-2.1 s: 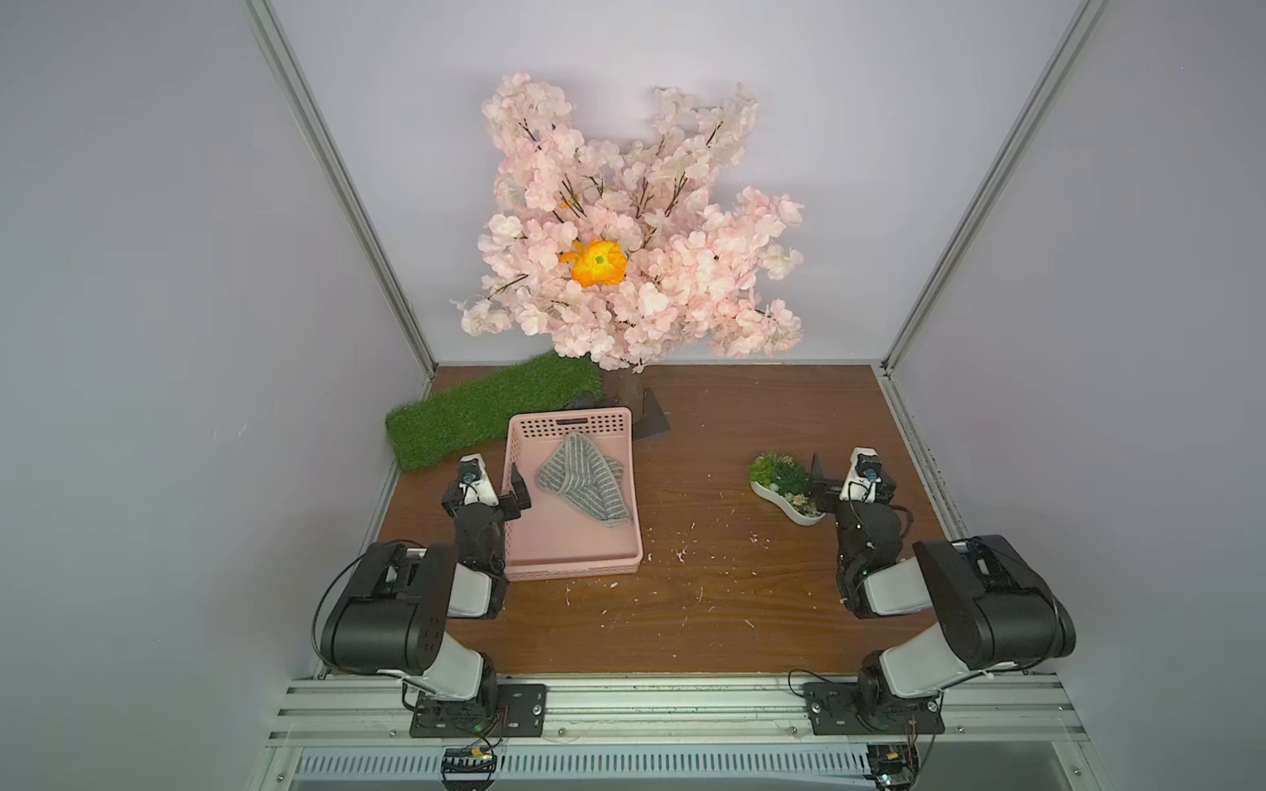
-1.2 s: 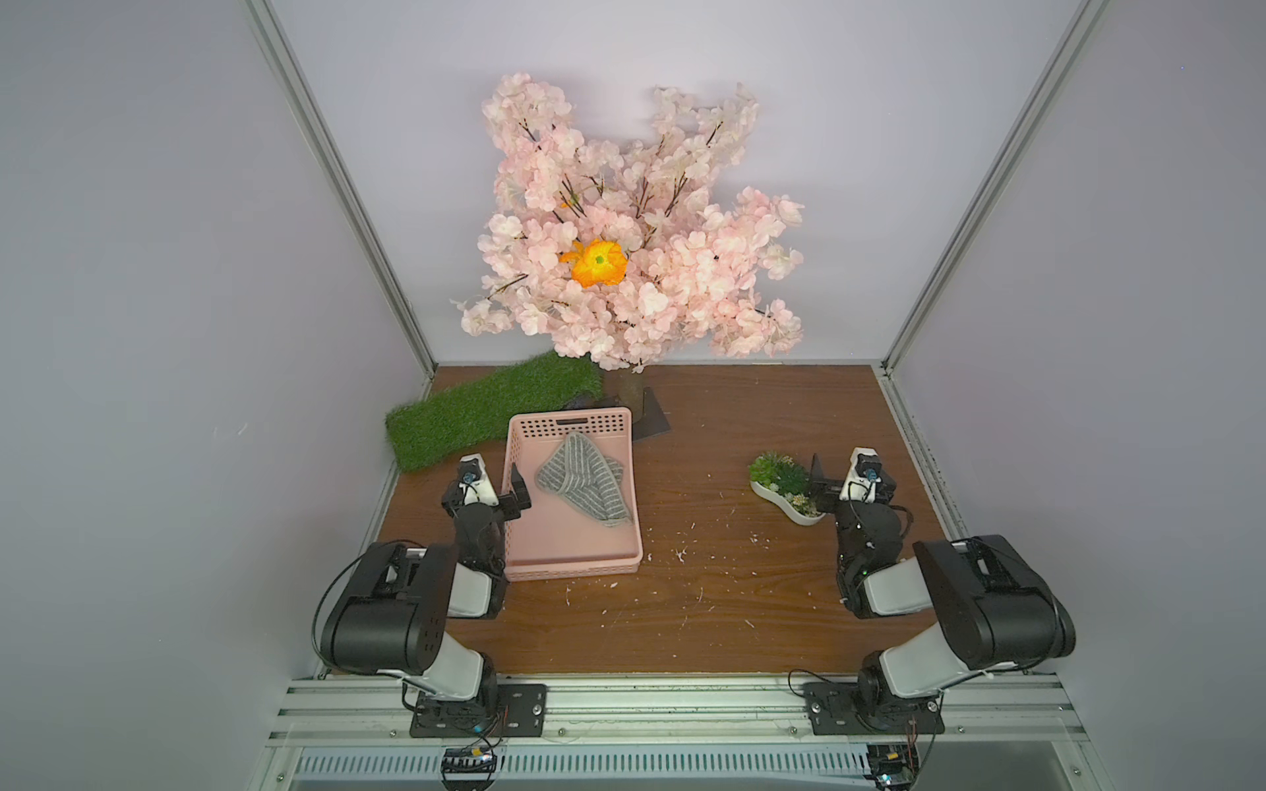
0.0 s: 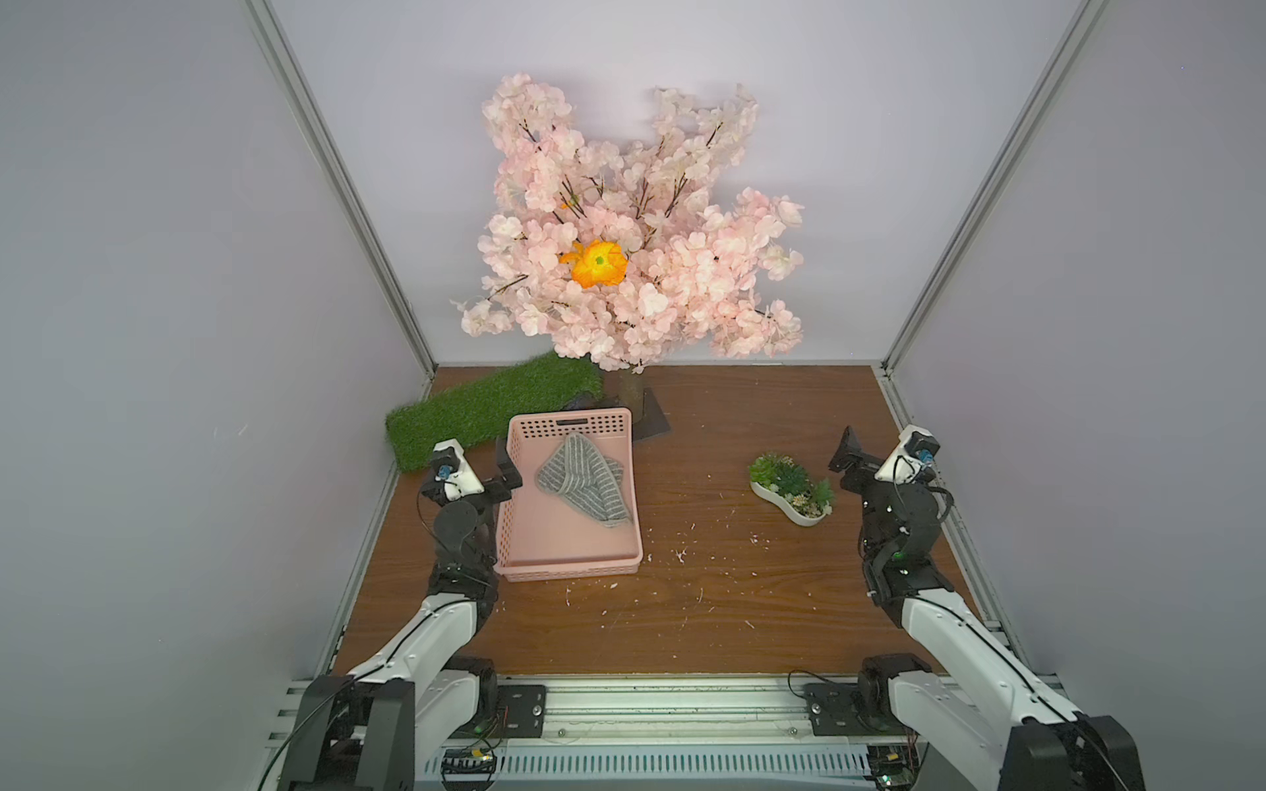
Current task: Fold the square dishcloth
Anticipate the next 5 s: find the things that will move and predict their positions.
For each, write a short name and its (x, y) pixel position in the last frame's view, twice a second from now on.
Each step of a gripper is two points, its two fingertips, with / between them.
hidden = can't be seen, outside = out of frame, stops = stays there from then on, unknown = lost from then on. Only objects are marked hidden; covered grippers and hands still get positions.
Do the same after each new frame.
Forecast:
grey striped dishcloth: (583, 477) (583, 477) (583, 477) (583, 477) (582, 469) (617, 444) (679, 462) (673, 511) stops
robot's left gripper: (448, 452)/(500, 439) (489, 441)/(536, 430) (542, 446)/(586, 440) (551, 481)/(582, 478) (566, 464)/(566, 464) (606, 413)/(607, 413) (674, 458)/(675, 458) (656, 493)/(657, 493) (630, 478)/(657, 478) stops
robot's right gripper: (848, 428)/(898, 445) (746, 438)/(793, 443) (715, 454)/(760, 456) (711, 461)/(757, 463) (707, 472)/(751, 474) (707, 479)/(751, 483) (732, 466)/(778, 475) (733, 474)/(773, 480) (694, 503)/(728, 505) (658, 555)/(690, 551) (698, 552)/(699, 552)

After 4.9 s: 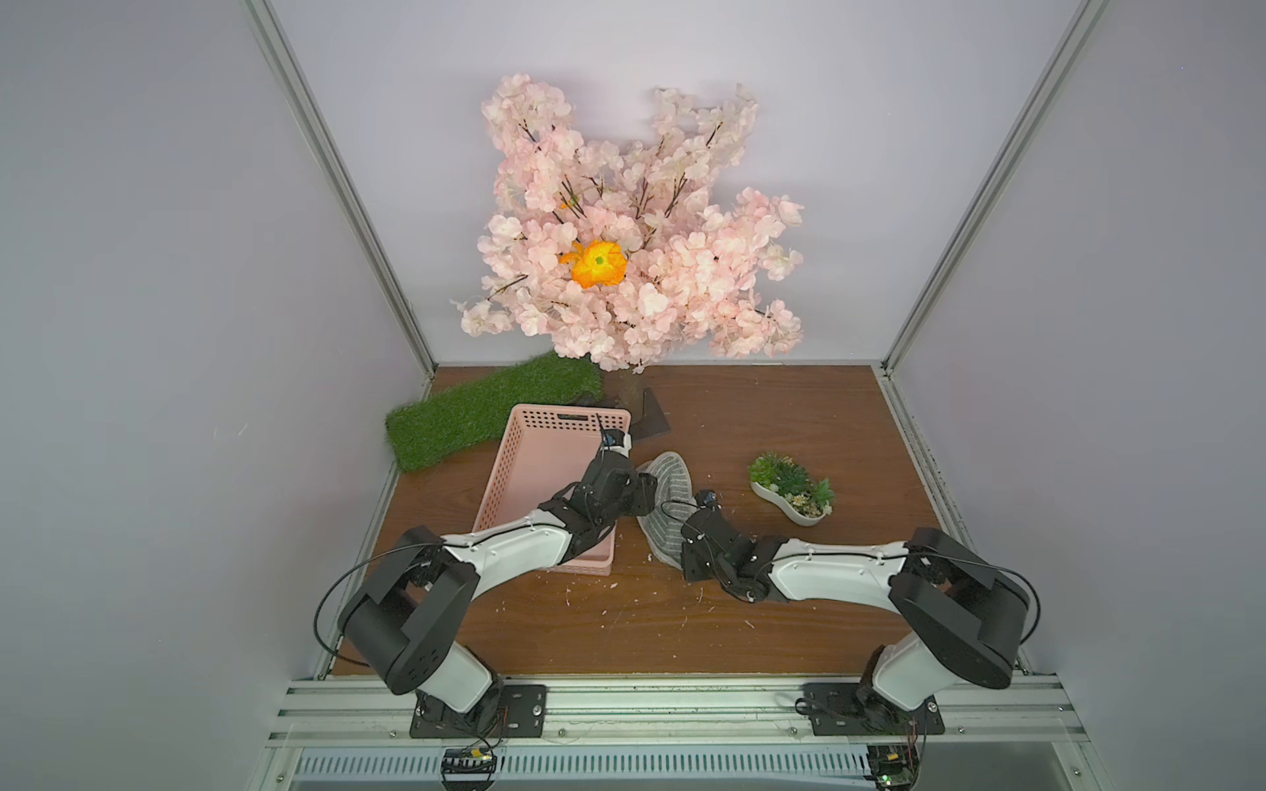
grey striped dishcloth: (667, 508) (674, 510) (669, 512) (666, 507) (672, 503) (698, 484) (714, 488) (708, 509) (696, 504) stops
pink plastic basket: (550, 488) (548, 488) (546, 488) (532, 494) stops
robot's left gripper: (630, 480)/(654, 480) (646, 479)/(674, 483) (645, 468)/(677, 474) (630, 473)/(669, 482) (657, 471)/(660, 471) (658, 438)/(658, 438) (657, 444)/(657, 444) (649, 478)/(649, 478) (647, 450)/(647, 450) (627, 439)/(652, 439) (620, 499)/(645, 499)
robot's right gripper: (688, 553)/(692, 553) (750, 533)/(750, 533) (713, 543)/(723, 543) (687, 567)/(709, 566) (723, 555)/(723, 555) (781, 504)/(781, 504) (804, 474)/(804, 474) (777, 495)/(777, 495) (751, 460)/(751, 460) (737, 445)/(754, 444) (744, 490)/(760, 491)

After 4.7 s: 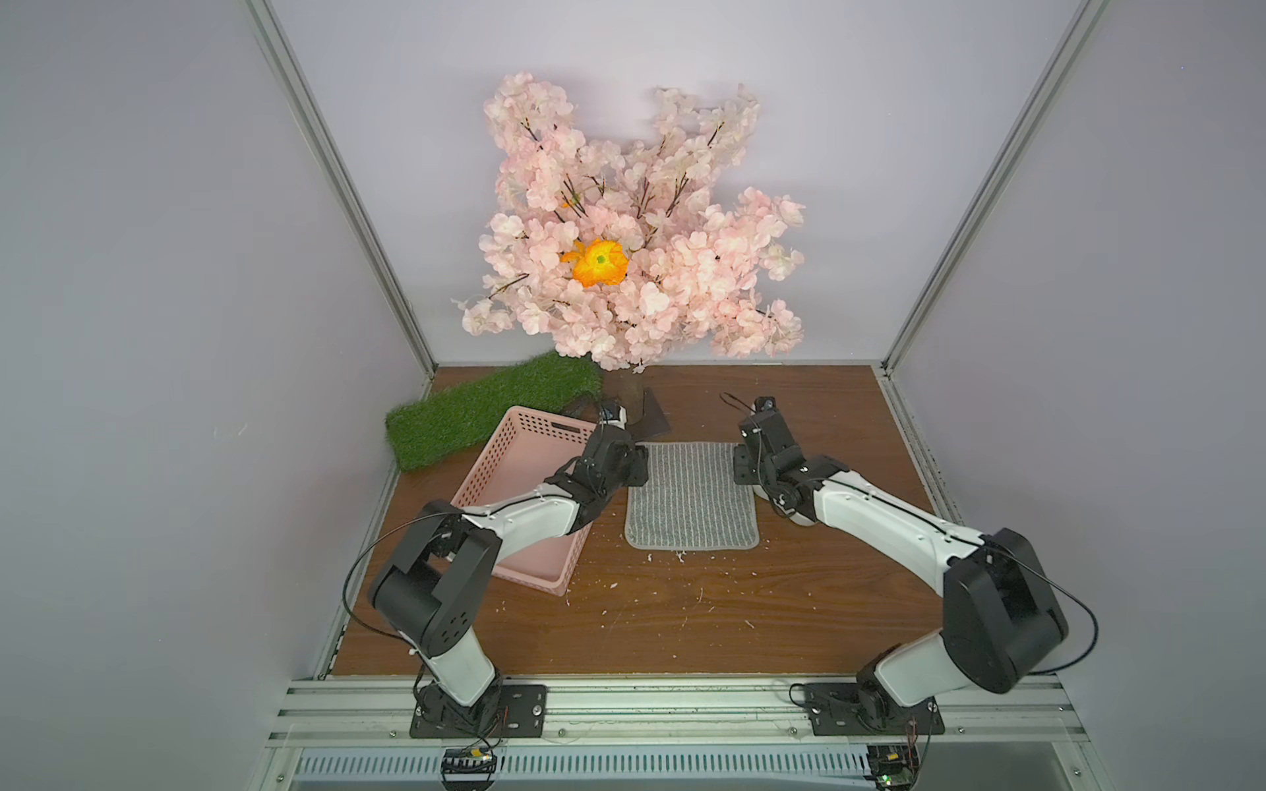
robot's left gripper: (624, 452)/(648, 452) (611, 513)/(637, 512) (623, 517)/(630, 517) (632, 517)/(634, 517) (635, 517)/(635, 517) (638, 517)/(638, 517) (633, 485)/(650, 485) (634, 445)/(655, 446) (628, 444)/(651, 447) (633, 437)/(649, 440) (641, 442)/(645, 442)
robot's right gripper: (743, 455)/(760, 455) (741, 501)/(751, 502) (731, 506)/(739, 507) (740, 504)/(747, 505) (765, 492)/(776, 495) (759, 464)/(775, 468) (742, 439)/(758, 443) stops

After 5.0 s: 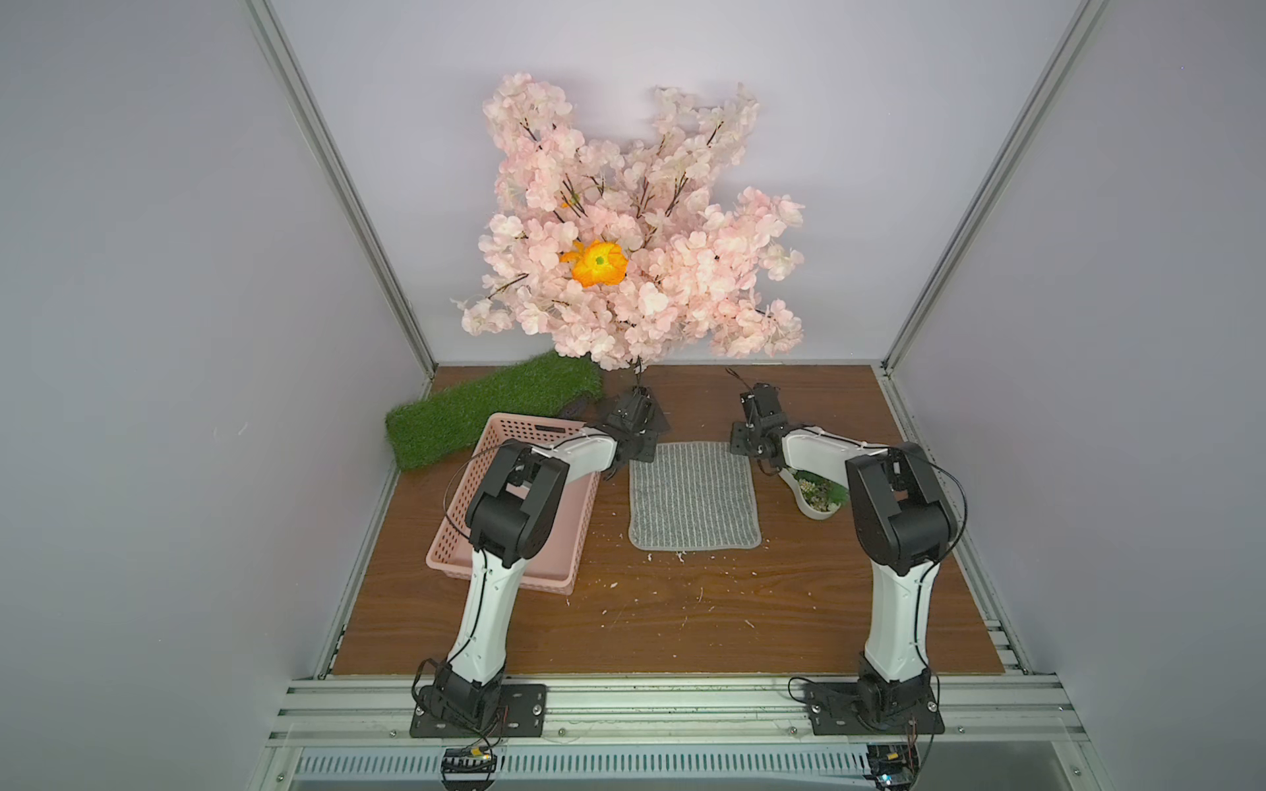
grey striped dishcloth: (694, 494) (696, 498) (696, 500) (695, 499) (695, 495) (698, 487) (700, 488) (702, 499) (701, 511) (700, 521) (700, 525)
robot's left gripper: (641, 442)/(645, 442) (642, 446)/(647, 447) (631, 451)/(650, 455) (634, 455)/(641, 456) (642, 453)/(642, 453) (648, 439)/(648, 439) (645, 442)/(645, 442) (645, 459)/(645, 459) (646, 487)/(646, 487) (642, 511)/(642, 511) (642, 532)/(650, 537)
robot's right gripper: (737, 437)/(757, 440) (737, 442)/(756, 445) (737, 446)/(755, 449) (735, 445)/(752, 448) (739, 445)/(743, 446) (748, 434)/(748, 434) (757, 438)/(757, 438) (756, 446)/(756, 446) (756, 472)/(756, 472) (758, 493)/(761, 494) (759, 504)/(769, 506)

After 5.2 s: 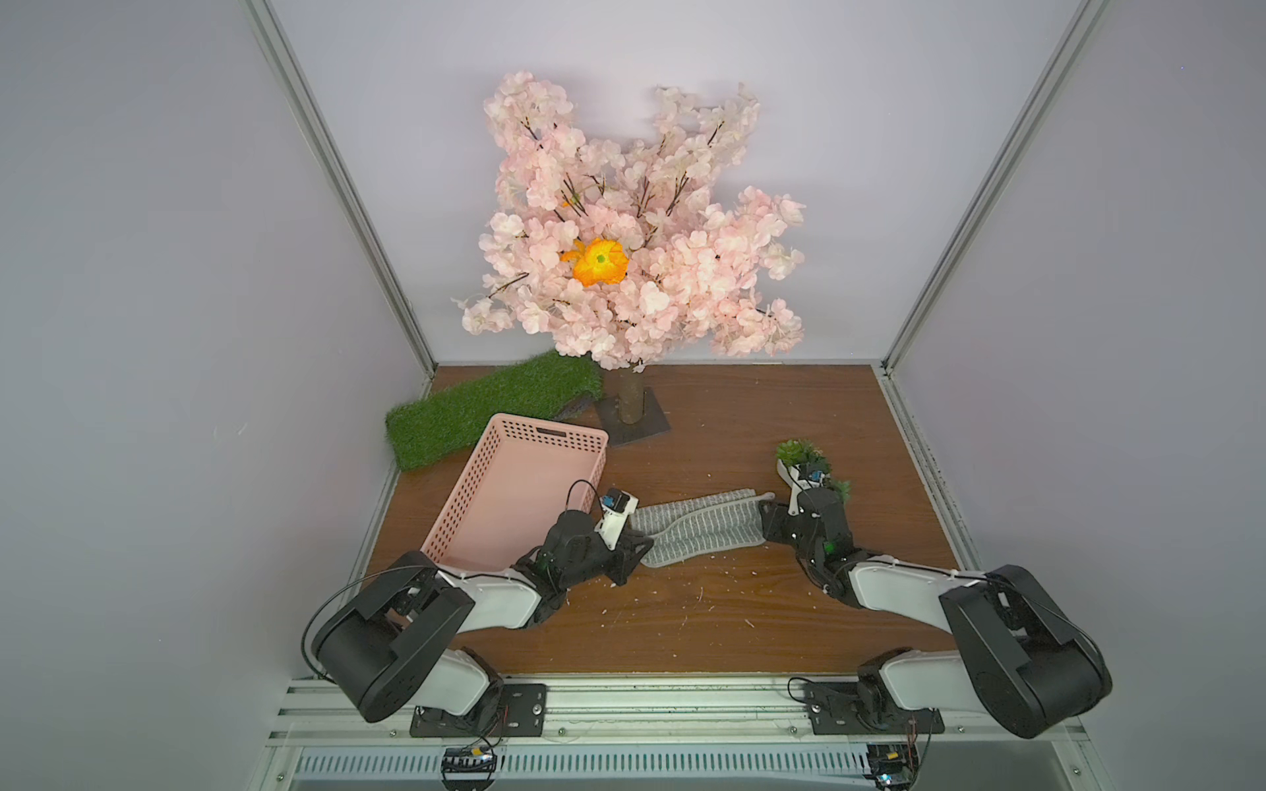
robot's left gripper: (645, 537)/(654, 543) (652, 542)/(661, 551) (669, 527)/(679, 535) (645, 546)/(654, 550) (632, 532)/(644, 536) (652, 501)/(663, 504) (652, 507)/(660, 509) (643, 506)/(651, 507) (629, 505)/(640, 506) (619, 509)/(634, 510) (612, 525)/(631, 526)
robot's right gripper: (761, 504)/(774, 507) (784, 485)/(804, 491) (779, 497)/(791, 501) (755, 519)/(761, 521) (752, 524)/(756, 526) (730, 489)/(735, 491) (687, 495)/(692, 497) (713, 489)/(717, 491) (731, 485)/(736, 488) (734, 484)/(740, 487) (741, 475)/(748, 477)

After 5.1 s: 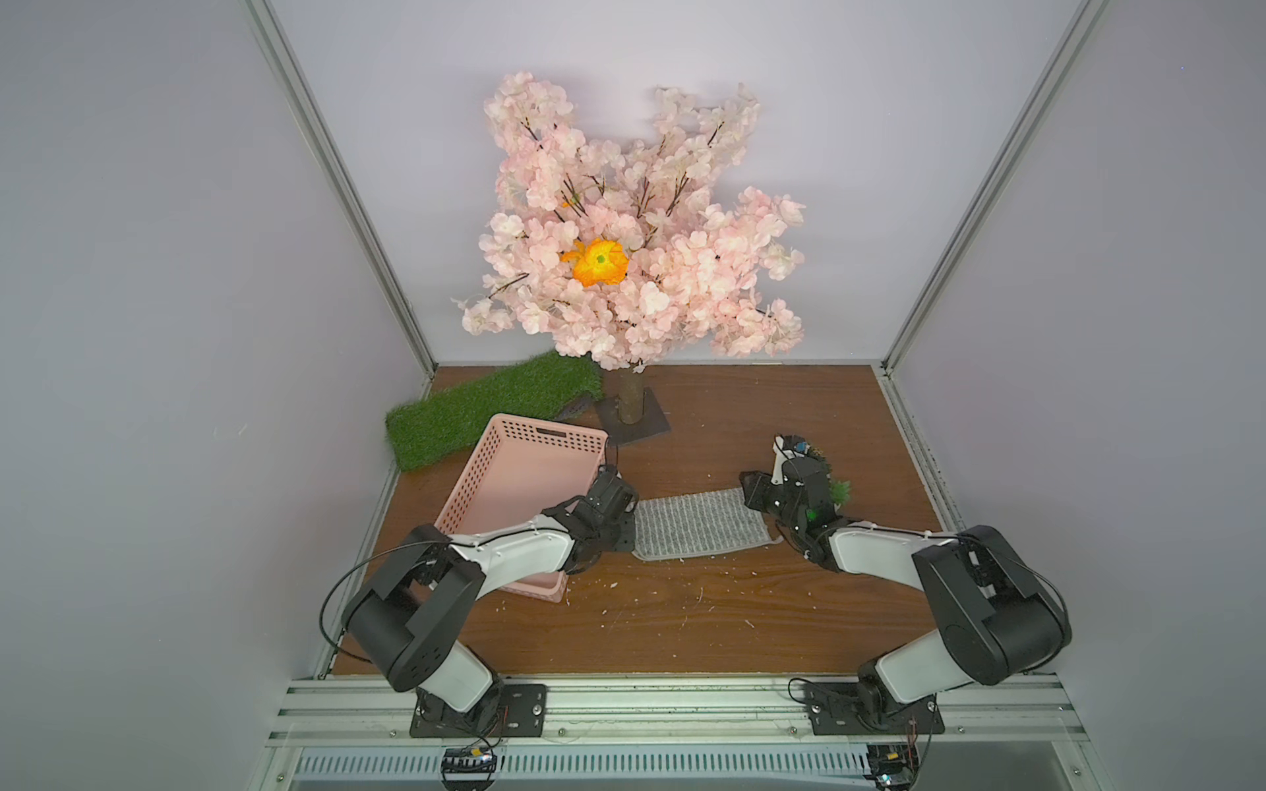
grey striped dishcloth: (698, 524) (698, 524) (698, 524) (698, 523) (705, 520) (714, 517) (718, 514) (721, 514) stops
robot's left gripper: (614, 528)/(633, 529) (623, 533)/(638, 533) (627, 535)/(633, 535) (627, 530)/(627, 530) (643, 501)/(643, 501) (682, 491)/(682, 491) (709, 503)/(709, 503) (728, 497)/(728, 497) (735, 494)/(735, 494) (739, 492)/(739, 492) (746, 493)/(746, 493)
robot's right gripper: (742, 475)/(750, 478) (744, 480)/(752, 483) (752, 471)/(760, 474) (754, 489)/(762, 492) (749, 501)/(757, 504) (755, 511)/(759, 513) (748, 505)/(750, 505) (742, 504)/(743, 504) (748, 504)/(752, 506) stops

